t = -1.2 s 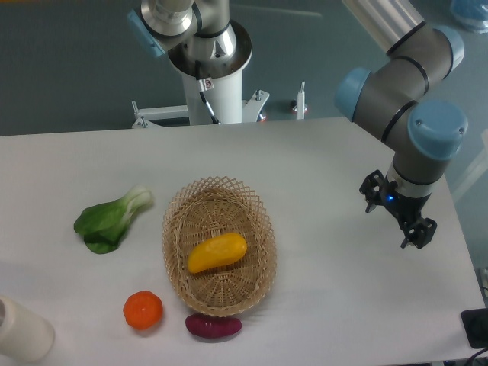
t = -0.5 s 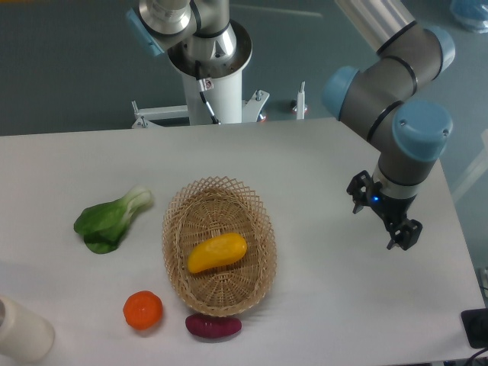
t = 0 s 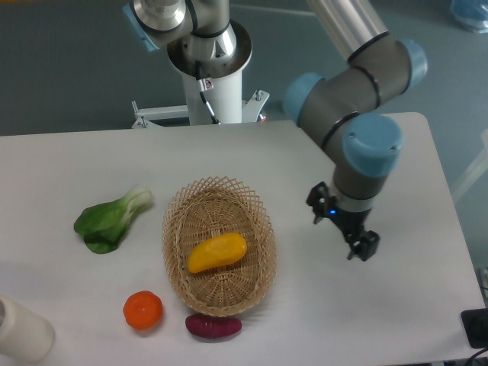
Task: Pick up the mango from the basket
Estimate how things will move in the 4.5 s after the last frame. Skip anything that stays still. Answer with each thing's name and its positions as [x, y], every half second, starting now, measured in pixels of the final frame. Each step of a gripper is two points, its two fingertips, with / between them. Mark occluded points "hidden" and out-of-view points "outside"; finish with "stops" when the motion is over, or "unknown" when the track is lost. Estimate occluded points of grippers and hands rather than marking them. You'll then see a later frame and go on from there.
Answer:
yellow mango: [217, 252] [217, 252] [217, 252] [216, 252] [215, 252] [217, 251] [238, 248] [277, 241] [317, 235] [345, 234]
gripper: [355, 255]/[323, 223] [289, 254]/[259, 224] [245, 266]/[219, 236] [221, 261]/[199, 230] [223, 264]/[200, 233] [225, 260]/[208, 240] [241, 257]/[223, 237] [291, 252]/[269, 233] [337, 237]/[313, 218] [364, 238]/[339, 220]

